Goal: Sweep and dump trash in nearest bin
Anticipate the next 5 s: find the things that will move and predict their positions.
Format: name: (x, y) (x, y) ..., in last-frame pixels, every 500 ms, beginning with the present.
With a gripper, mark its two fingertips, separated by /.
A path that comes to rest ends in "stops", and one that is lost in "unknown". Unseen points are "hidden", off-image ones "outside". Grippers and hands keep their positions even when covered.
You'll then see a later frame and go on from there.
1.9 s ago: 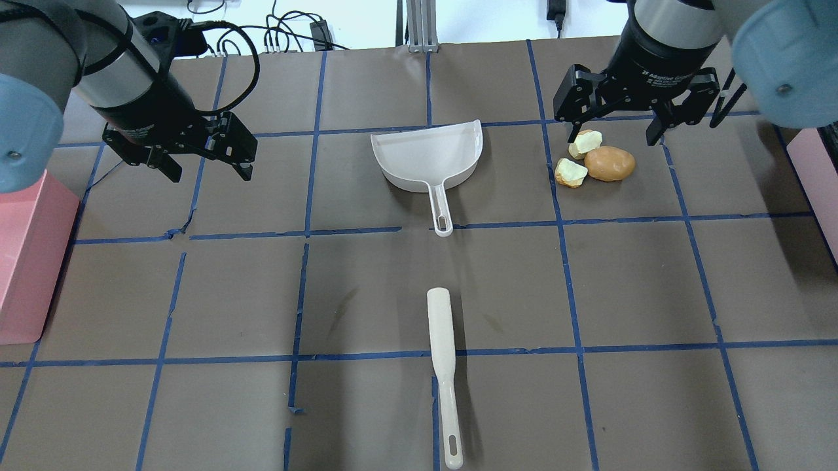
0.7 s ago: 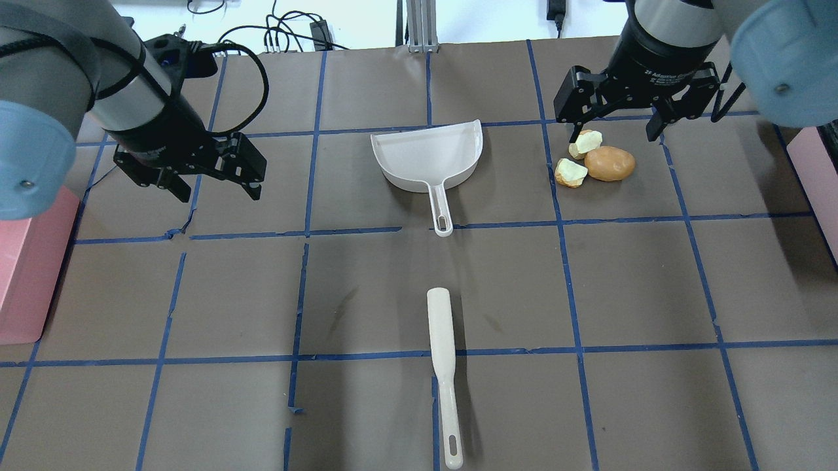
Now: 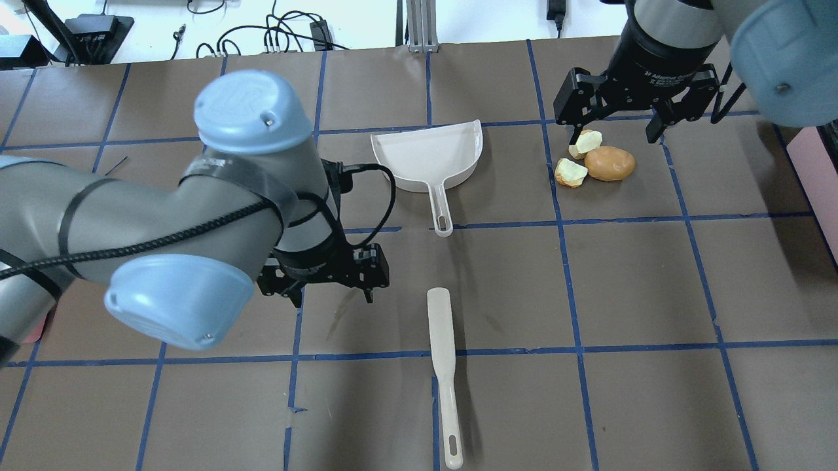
white hand brush: (444, 372) (444, 372) (444, 372) (444, 372) (444, 372) (447, 372) (453, 372) (456, 368) (437, 368) (372, 320) (278, 262)
robot's left gripper: (303, 303)/(368, 298) (362, 361)/(424, 354) (408, 393)/(466, 393) (425, 422)/(484, 428) (418, 435)/(476, 441) (426, 431)/(478, 437) (444, 434)/(461, 435) (446, 430)/(464, 431) (426, 438)/(446, 439) (360, 380)/(383, 380) (264, 321)/(285, 318)
robot's right gripper: (572, 140)/(645, 139) (572, 140)/(644, 140) (572, 140)/(644, 140) (572, 140)/(644, 140) (572, 140)/(644, 139) (572, 140)/(644, 139) (571, 140)/(644, 139) (571, 140)/(643, 139) (557, 144)/(627, 144) (510, 165)/(572, 164) (426, 188)/(480, 185)

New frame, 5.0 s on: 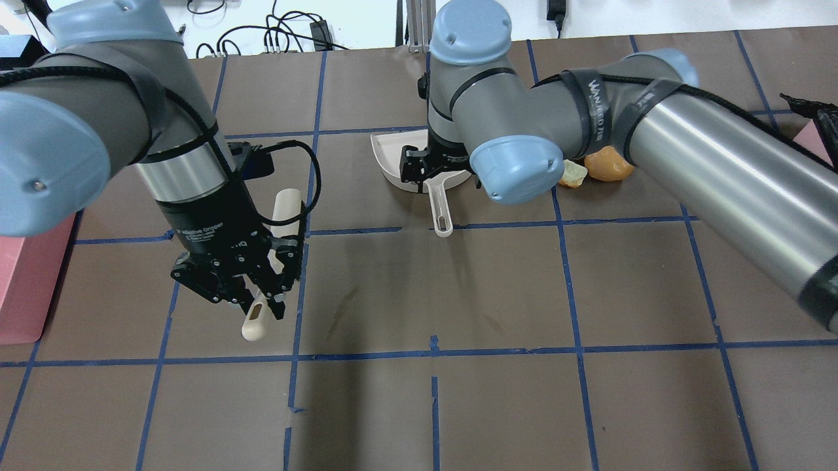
white hand brush: (274, 259) (269, 238) (265, 233) (261, 239) (261, 238) (261, 236) (259, 233) (275, 214) (338, 189) (414, 166) (507, 169)
white dustpan: (429, 164) (429, 164) (429, 164) (429, 164) (429, 161) (429, 156) (468, 143) (557, 138) (669, 141) (723, 151) (727, 159)
robot's left gripper: (261, 320)/(283, 316) (249, 293)/(268, 289) (252, 288)/(270, 285) (247, 293)/(266, 291) (246, 293)/(264, 291) (246, 290)/(265, 288) (244, 290)/(262, 288) (259, 268)/(277, 266) (330, 241)/(346, 240) (412, 214)/(428, 213) (508, 212)/(523, 209)
robot's right gripper: (424, 189)/(477, 185) (414, 216)/(464, 213) (419, 216)/(467, 213) (420, 219)/(464, 216) (427, 218)/(453, 216) (432, 213)/(449, 212) (473, 190)/(490, 188) (600, 177)/(617, 172) (749, 175)/(762, 167) (830, 174)/(835, 161) (837, 153)/(833, 138)

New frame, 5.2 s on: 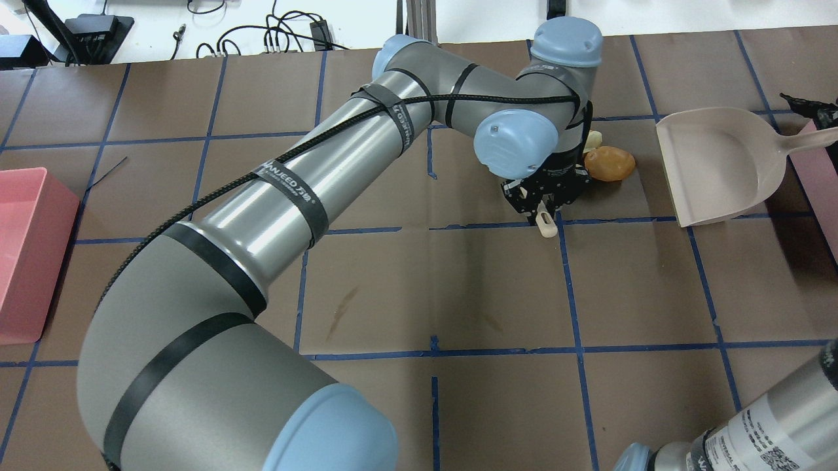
white hand brush: (538, 170) (560, 184) (569, 181) (593, 178) (620, 182) (641, 183) (659, 183) (641, 166) (612, 160) (611, 176) (630, 182)
white dustpan: (728, 162) (700, 165) (690, 165) (687, 164) stops
brown potato: (609, 164) (609, 164) (611, 164) hidden hidden hidden hidden hidden (665, 153) (664, 153) hidden
robot's left gripper: (530, 222)/(545, 219) (558, 241)/(573, 238) (569, 233)/(583, 231) (588, 231)/(603, 229) (609, 241)/(625, 240) (630, 226)/(647, 228) (640, 230)/(657, 234) (627, 209)/(644, 209) (608, 210)/(624, 207) (611, 234)/(626, 230) (628, 246)/(644, 243)
robot's right gripper: (833, 151)/(827, 137) (796, 149)/(789, 136) (778, 152)/(772, 139) (776, 155)/(770, 142) stops

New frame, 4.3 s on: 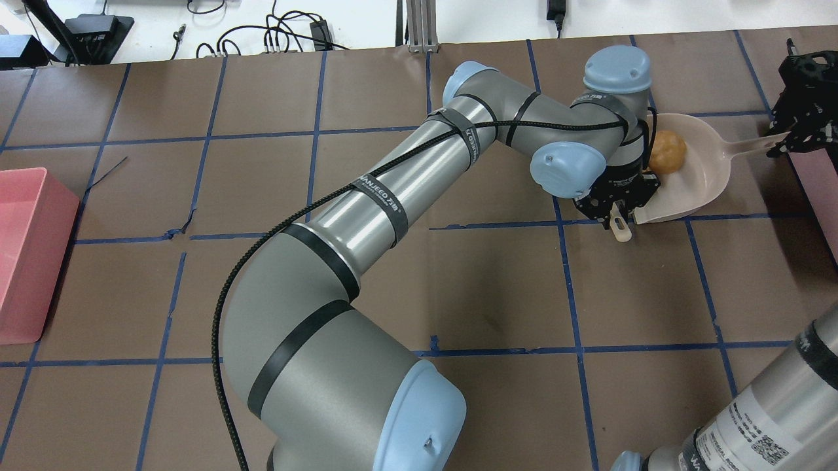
white hand brush: (604, 174) (623, 180) (642, 186) (659, 185) (662, 168) (540, 131) (453, 231) (409, 304) (429, 335) (429, 350) (421, 357)
white dustpan: (683, 164) (683, 164) (683, 164) (684, 163) (689, 161) (720, 148) hidden hidden hidden hidden hidden
brown potato: (664, 153) hidden hidden hidden hidden (723, 136) hidden hidden hidden hidden hidden
robot's left gripper: (606, 226)/(620, 222) (622, 243)/(637, 239) (635, 247)/(651, 246) (647, 237)/(664, 238) (645, 216)/(662, 218) (526, 181)/(543, 179) (425, 284)/(443, 281) (408, 376)/(426, 373) (434, 398)/(452, 397) (426, 401)/(444, 402) (414, 413)/(432, 413)
robot's right gripper: (770, 158)/(764, 145) (770, 157)/(764, 144) (770, 157)/(765, 144) (770, 156)/(764, 143) (774, 161)/(769, 148) (826, 163)/(822, 149) outside outside outside outside outside

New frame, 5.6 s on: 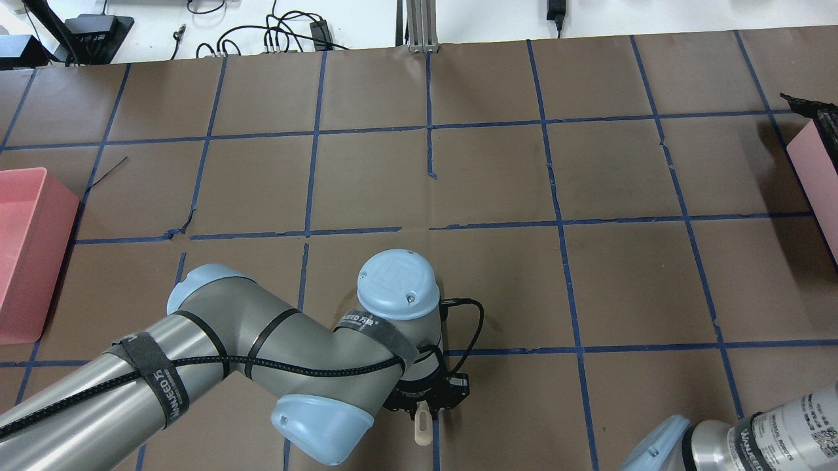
white hand brush: (420, 361) (424, 360) (438, 361) stops
white dustpan: hidden hidden hidden hidden (830, 136) (761, 115) (654, 94) (560, 95) (469, 116) (430, 140) (425, 153)
robot's left gripper: (415, 414)/(432, 414) (416, 411)/(434, 411) (396, 406)/(454, 404) (404, 375)/(464, 373) (351, 255)/(415, 253) (247, 178)/(316, 174) (177, 169)/(249, 167) (160, 173)/(234, 172) (159, 180)/(232, 179) (146, 185)/(216, 187) (142, 193)/(209, 193)
robot's right gripper: outside outside outside outside outside outside (730, 125)/(745, 116) (593, 125)/(611, 120) (479, 152)/(499, 148) (431, 182)/(450, 181) (431, 198)/(448, 197)

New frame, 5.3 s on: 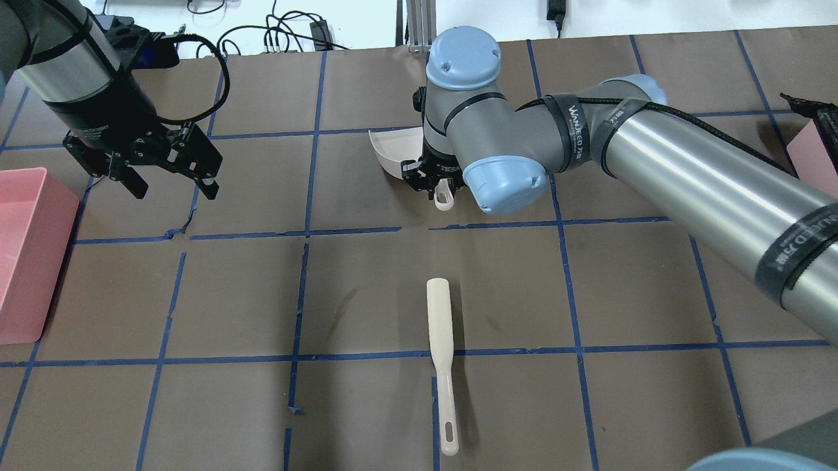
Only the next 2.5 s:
robot's left gripper: (147, 194)/(212, 195) (160, 196)/(225, 199) stops
robot's right gripper: (430, 196)/(448, 195) (432, 199)/(450, 198) (426, 204)/(462, 202) (445, 174)/(499, 173) (556, 152)/(624, 157) (581, 155)/(653, 162)

